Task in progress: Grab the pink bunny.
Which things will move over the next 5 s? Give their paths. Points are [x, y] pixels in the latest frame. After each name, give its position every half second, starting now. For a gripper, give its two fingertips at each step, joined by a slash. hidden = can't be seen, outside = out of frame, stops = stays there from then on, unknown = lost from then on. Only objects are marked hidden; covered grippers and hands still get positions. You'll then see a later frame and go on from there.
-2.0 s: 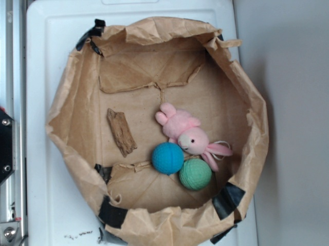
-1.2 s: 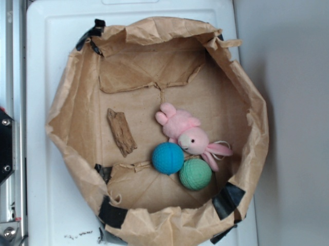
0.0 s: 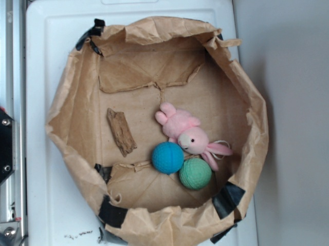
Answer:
black robot gripper: outside outside outside outside outside outside [87, 125]/[147, 125] [114, 122]/[170, 121] [184, 108]/[231, 109] [156, 91]/[203, 99] [123, 100]/[167, 110]

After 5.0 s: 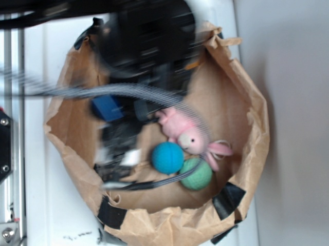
pink plush bunny: [189, 135] [189, 135] [189, 135] [189, 135] [189, 135] [189, 135] [189, 135] [182, 137] [171, 141] [161, 141] [159, 123]
blue ball: [168, 158] [168, 158] [168, 158] [168, 158] [167, 158] [167, 158] [167, 158] [162, 160] [155, 163] [147, 173] [141, 208]
green ball: [195, 174] [195, 174] [195, 174] [195, 174] [195, 174] [195, 174] [195, 174] [192, 177] [185, 181] [178, 184] [167, 187]
black robot gripper: [123, 100]/[167, 110] [64, 113]/[105, 126] [105, 131]/[145, 134] [174, 137]/[213, 129] [188, 137]/[225, 132] [188, 135]/[223, 137] [188, 133]/[222, 142] [179, 132]/[211, 143] [164, 133]/[195, 143] [155, 133]/[187, 141] [173, 129]/[209, 130]

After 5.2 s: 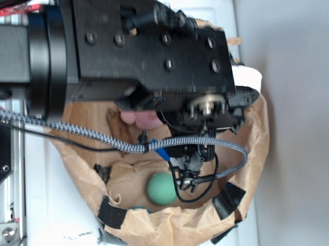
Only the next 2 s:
pink plush bunny: [158, 115] [157, 111] [156, 109] [156, 119] [158, 127]
blue ball: [139, 222] [141, 215] [141, 214] [137, 211] [143, 209]
black robot gripper: [180, 128]/[218, 126] [177, 115]/[213, 111] [163, 109]/[195, 103] [142, 118]/[172, 116] [149, 125]/[179, 123]

